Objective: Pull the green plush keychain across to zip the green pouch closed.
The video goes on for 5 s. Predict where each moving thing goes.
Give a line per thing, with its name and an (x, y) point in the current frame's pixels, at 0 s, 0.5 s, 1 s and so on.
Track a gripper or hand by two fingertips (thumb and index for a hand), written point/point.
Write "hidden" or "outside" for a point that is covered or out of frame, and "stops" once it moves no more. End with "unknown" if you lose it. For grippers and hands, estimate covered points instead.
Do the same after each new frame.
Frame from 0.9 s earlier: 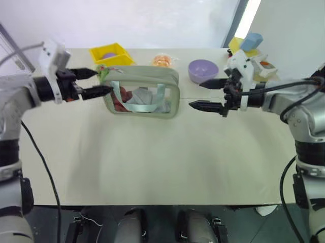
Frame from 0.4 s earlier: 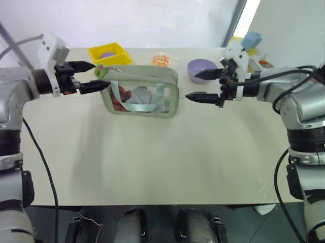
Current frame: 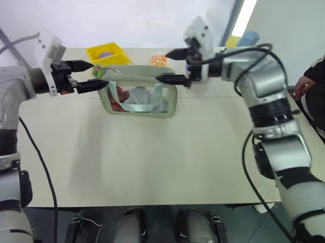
green pouch with clear window: (140, 91) (140, 91) (146, 93) (147, 101) (148, 108) (148, 109) (148, 110) (146, 109) stops
green plush keychain: (101, 72) (101, 72) (107, 71) (106, 81) (106, 89) (106, 90) (105, 91) (106, 88) (117, 78) (137, 86) (140, 87)
left gripper: (94, 65)/(109, 83) (89, 68)/(105, 86) (67, 59)/(87, 75) (71, 60)/(90, 75) (72, 61)/(89, 76) (80, 69)/(97, 83) (91, 78)/(105, 90) (101, 85)/(106, 90) (107, 70)/(111, 77) (100, 68)/(110, 88) (106, 88)/(116, 103)
right gripper: (165, 55)/(155, 78) (153, 76)/(148, 95) (166, 76)/(160, 85) (165, 89)/(162, 101) (172, 94)/(171, 110) (179, 102)/(175, 112) (182, 106)/(177, 114) (180, 106)/(175, 113) (181, 103)/(175, 110) (180, 102)/(174, 108) (179, 100)/(173, 107)
human hand: (301, 93)/(297, 98) (298, 94)/(294, 99) (305, 96)/(301, 101) (304, 92)/(300, 97) (304, 89)/(299, 93) (308, 97)/(303, 101) (308, 98)/(303, 103) (298, 89)/(294, 94) (298, 90)/(294, 96) (308, 102)/(304, 106) (303, 95)/(299, 100)

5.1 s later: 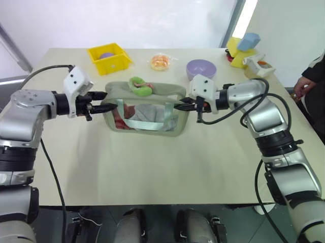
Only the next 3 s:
green plush keychain: (140, 87) (140, 82) (141, 84) (155, 73) (209, 75) (197, 115) (195, 120)
left gripper: (108, 94)/(118, 106) (114, 102)/(116, 104) (115, 102)/(117, 105) (115, 102)/(118, 105) (116, 102)/(118, 104) (118, 103)/(121, 105) (119, 104)/(122, 106)
right gripper: (179, 100)/(173, 107) (173, 75)/(171, 94) (134, 75)/(133, 95) (157, 69)/(153, 76) (211, 70)/(207, 76) (195, 111)/(193, 115) (193, 116)/(191, 121)
human hand: (302, 93)/(298, 98) (298, 89)/(294, 93) (303, 96)/(298, 101) (308, 99)/(303, 103) outside (301, 95)/(296, 101) (302, 97)/(297, 102)

